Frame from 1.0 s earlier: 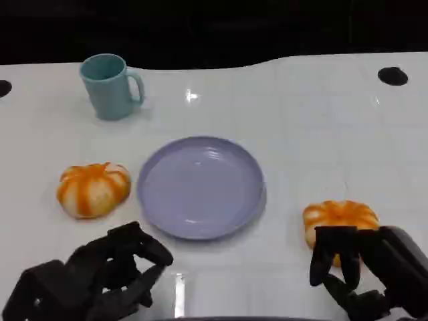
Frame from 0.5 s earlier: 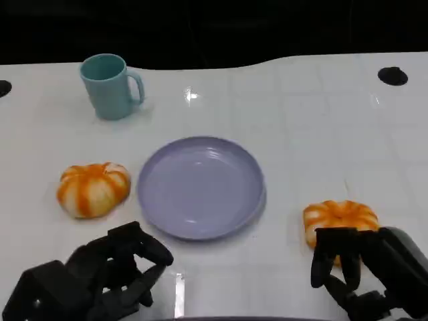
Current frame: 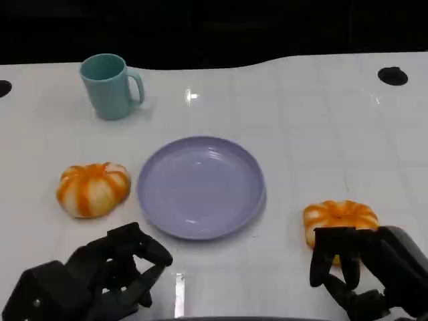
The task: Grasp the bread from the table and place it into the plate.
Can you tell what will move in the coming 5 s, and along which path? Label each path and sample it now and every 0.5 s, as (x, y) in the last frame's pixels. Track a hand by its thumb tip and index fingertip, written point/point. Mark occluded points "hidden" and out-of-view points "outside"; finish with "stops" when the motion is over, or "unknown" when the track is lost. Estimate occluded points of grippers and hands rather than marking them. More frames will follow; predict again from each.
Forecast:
orange striped bread roll: (341, 233) (341, 233) (341, 233) (341, 233) (341, 233) (335, 227) (327, 220) (319, 199) (311, 177) (255, 169) (232, 171)
left black robot hand: (163, 265)/(171, 262) (163, 265)/(170, 262) (163, 266)/(171, 263) (166, 266)/(174, 262) (169, 266)/(178, 262) (172, 264)/(180, 260) (174, 261)/(183, 257) (175, 261)/(183, 257) (176, 261)/(184, 257) (177, 266)/(185, 262) (177, 267)/(185, 263)
right black robot hand: (325, 277)/(314, 285) (320, 269)/(294, 259) (324, 268)/(296, 201) (331, 268)/(307, 203) (339, 268)/(317, 204) (327, 256)/(309, 204) (311, 240)/(297, 204) (304, 222)/(293, 191) (296, 203)/(288, 179) (244, 195)/(233, 171) (220, 194)/(207, 167)

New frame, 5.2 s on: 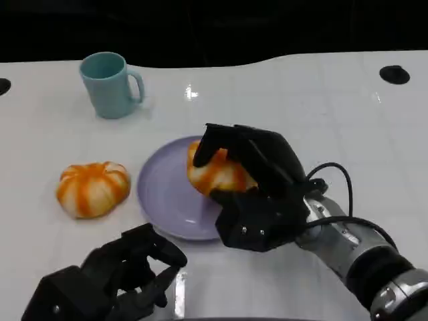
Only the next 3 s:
orange striped bread roll: (223, 172) (215, 191) stops
left black robot hand: (177, 267)/(185, 263) (179, 270)/(187, 266) (182, 272)/(190, 268) (183, 273)/(192, 270) (182, 273)/(191, 269) (179, 272)/(188, 267) (175, 267)/(183, 263)
right black robot hand: (211, 194)/(196, 165) (209, 206)/(188, 152) (233, 225)/(207, 166) (271, 240)/(247, 201) (304, 255)/(285, 254) (327, 276)/(310, 283) (332, 278)/(318, 285)

